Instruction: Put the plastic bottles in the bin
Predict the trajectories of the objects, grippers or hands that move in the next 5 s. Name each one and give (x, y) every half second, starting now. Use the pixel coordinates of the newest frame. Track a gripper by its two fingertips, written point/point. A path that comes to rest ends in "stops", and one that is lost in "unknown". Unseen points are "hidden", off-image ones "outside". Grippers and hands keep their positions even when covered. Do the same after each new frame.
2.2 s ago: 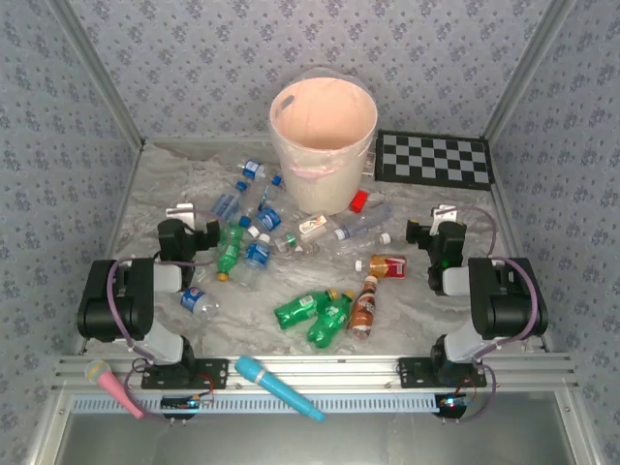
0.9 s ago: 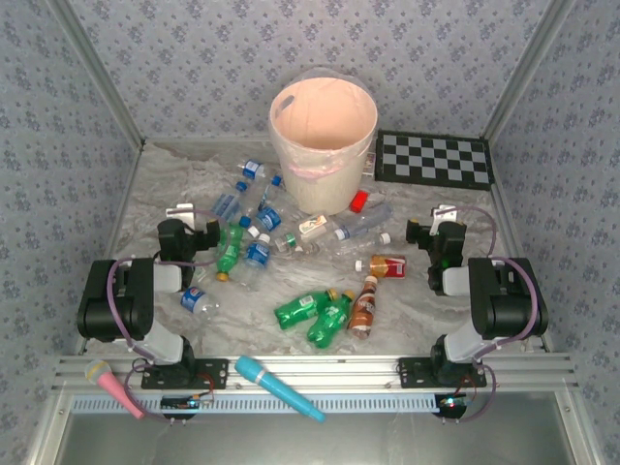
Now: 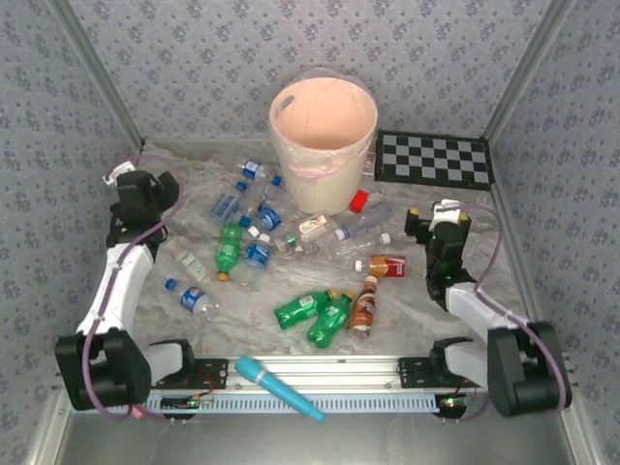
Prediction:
brown drink bottle: (363, 309) (363, 309) (363, 309) (363, 309) (364, 309) (365, 309) (367, 307) (374, 281) (376, 200) (357, 109) (339, 80)
green soda bottle: (303, 308) (303, 308) (303, 308) (303, 308) (303, 308) (299, 300) (293, 286) (288, 278) stops
robot's left gripper: (130, 202)/(162, 181) (181, 217)/(214, 201) (234, 243)/(270, 243) (237, 252)/(272, 255) (240, 259)/(275, 261) (241, 262)/(277, 265) (241, 261)/(277, 265) (239, 260)/(274, 263) (236, 250)/(272, 252) (226, 241)/(263, 243) (217, 244)/(255, 249)
robot's right gripper: (418, 210)/(454, 215) (439, 206)/(468, 224) (389, 234)/(421, 244) (361, 282)/(396, 288) (357, 304)/(387, 313) (353, 309)/(377, 316) (355, 311)/(375, 317) (361, 300)/(380, 307) (370, 208)/(390, 214) (342, 111)/(364, 116) (328, 91)/(351, 91)

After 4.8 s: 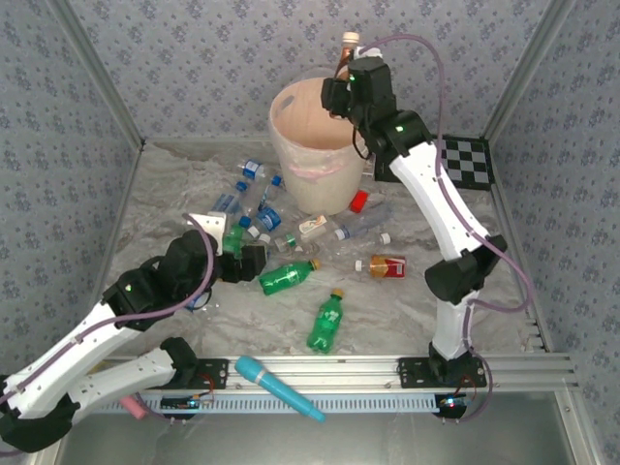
green soda bottle: (326, 323) (326, 323) (326, 323) (326, 323) (326, 323) (326, 323) (326, 322) (324, 321) (321, 307) (316, 275) (307, 231)
robot's left gripper: (221, 243)/(258, 247) (215, 244)/(253, 249) (216, 245)/(253, 249) (229, 247)/(266, 253) (262, 260)/(296, 267) (292, 288)/(323, 304) (310, 304)/(337, 321) (311, 314)/(333, 328) (315, 313)/(332, 324) (311, 277)/(329, 286) (297, 228)/(317, 235)
robot's right gripper: (333, 86)/(356, 89) (327, 91)/(352, 90) (321, 92)/(361, 90) (335, 112)/(376, 113) (363, 161)/(403, 165) (383, 169)/(423, 175) (389, 169)/(429, 176) (390, 178)/(430, 185) (395, 181)/(435, 188) (385, 206)/(422, 211) (380, 231)/(414, 233)

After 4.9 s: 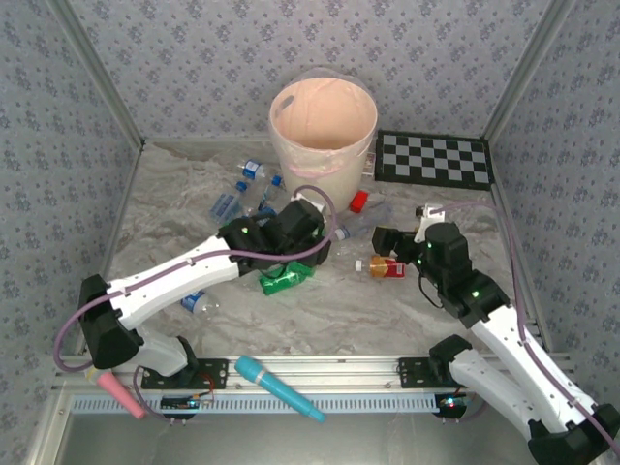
green soda bottle: (309, 245) (302, 173) (304, 103) (308, 94) (306, 105) hidden hidden hidden hidden hidden hidden
robot's left gripper: (301, 237)/(321, 244) (287, 166)/(310, 172) (288, 90)/(312, 94) (289, 91)/(311, 95) (280, 90)/(319, 96) (281, 102)/(320, 107) (275, 136)/(313, 139) (258, 186)/(293, 188) (252, 212)/(286, 215) (242, 220)/(276, 224) (235, 224)/(270, 225)
robot's right gripper: (379, 228)/(414, 230) (383, 236)/(416, 237) (383, 240)/(416, 241) (382, 241)/(414, 242) (382, 243)/(415, 243) (383, 244)/(416, 246) (385, 243)/(417, 253) (375, 249)/(401, 268) (375, 248)/(394, 272) (379, 257)/(396, 278) (386, 261)/(399, 277)

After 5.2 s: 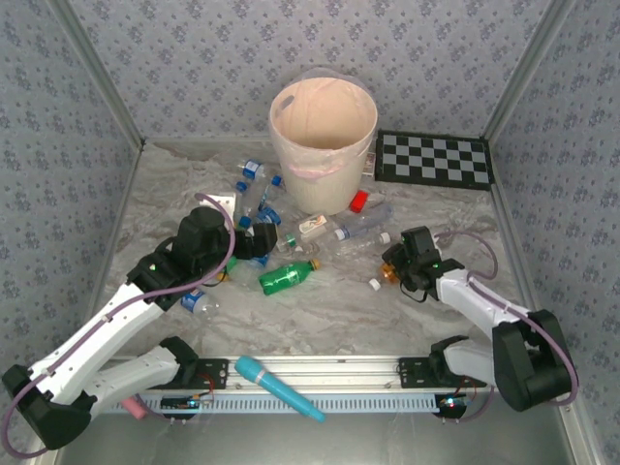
bottle with red and gold label: (394, 268) (387, 219) (362, 141) (347, 108) hidden hidden hidden hidden hidden hidden hidden
robot's left gripper: (235, 225)/(270, 226) (233, 226)/(269, 227) (228, 225)/(262, 226) (224, 228)/(258, 229) (221, 231)/(256, 233) (222, 231)/(257, 233) (205, 240)/(242, 233) (178, 258)/(210, 238) (175, 270)/(201, 251) (183, 268)/(205, 252) (190, 267)/(206, 255)
robot's right gripper: (390, 257)/(402, 273) (385, 214)/(402, 225) (357, 124)/(380, 130) (339, 88)/(362, 95) (331, 94)/(368, 104) (331, 99)/(369, 106) (339, 135)/(378, 138) (336, 189)/(373, 184) (344, 216)/(379, 211) stops

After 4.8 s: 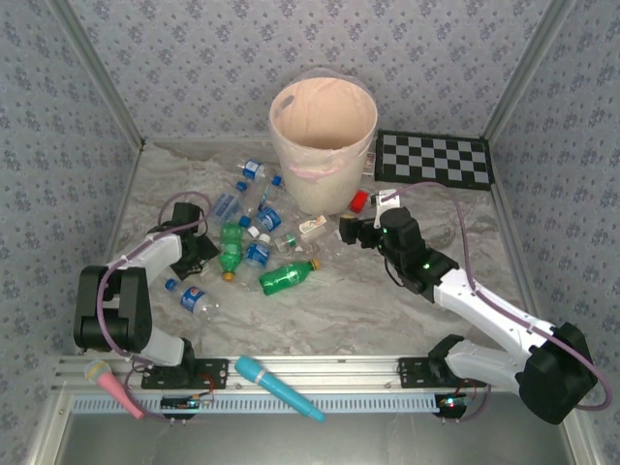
clear bottle with white and green label: (193, 260) (188, 254) (197, 192) (224, 154) (256, 123) (287, 91) hidden hidden hidden hidden hidden
robot's left gripper: (188, 270)/(207, 255) (186, 258)/(201, 246) (194, 202)/(211, 190) (235, 128)/(254, 119) (278, 85)/(298, 78) (282, 93)/(303, 86) (275, 96)/(311, 85) (255, 117)/(294, 108) (194, 198)/(229, 178) (168, 284)/(193, 257) (178, 312)/(198, 286)
robot's right gripper: (347, 217)/(381, 213) (349, 218)/(384, 214) (348, 221)/(381, 215) (349, 221)/(382, 213) (349, 221)/(383, 214) (350, 221)/(383, 214) (349, 221)/(382, 214) (336, 231)/(368, 219) (313, 251)/(343, 231) stops

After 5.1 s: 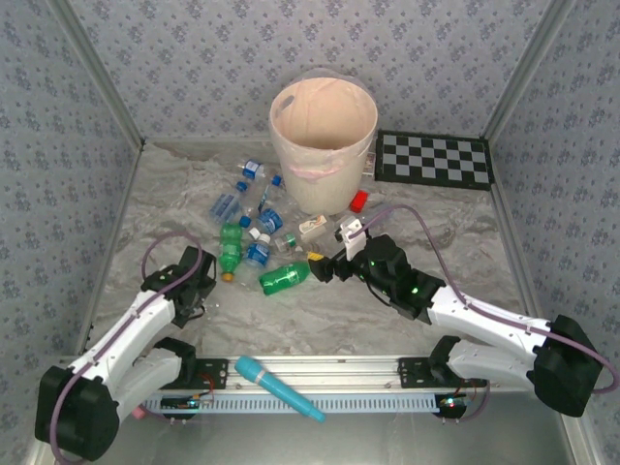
clear water bottle with blue label: (194, 299) (191, 300) (190, 280) (199, 223) (245, 145) (281, 82) hidden hidden hidden hidden hidden
robot's left gripper: (180, 312)/(199, 286) (186, 314)/(198, 295) (184, 297)/(197, 279) (190, 233)/(204, 216) (230, 138)/(248, 125) (280, 90)/(300, 79) (290, 99)/(313, 87) (285, 105)/(318, 88) (280, 128)/(316, 117) (261, 176)/(295, 168) (239, 207)/(271, 199)
robot's right gripper: (311, 253)/(339, 231) (311, 253)/(339, 232) (311, 253)/(339, 231) (315, 241)/(345, 221) (326, 238)/(359, 220) (325, 244)/(360, 224) (325, 249)/(359, 228) (328, 246)/(364, 226) (368, 221)/(405, 224) (369, 228)/(391, 246) (358, 233)/(375, 253)

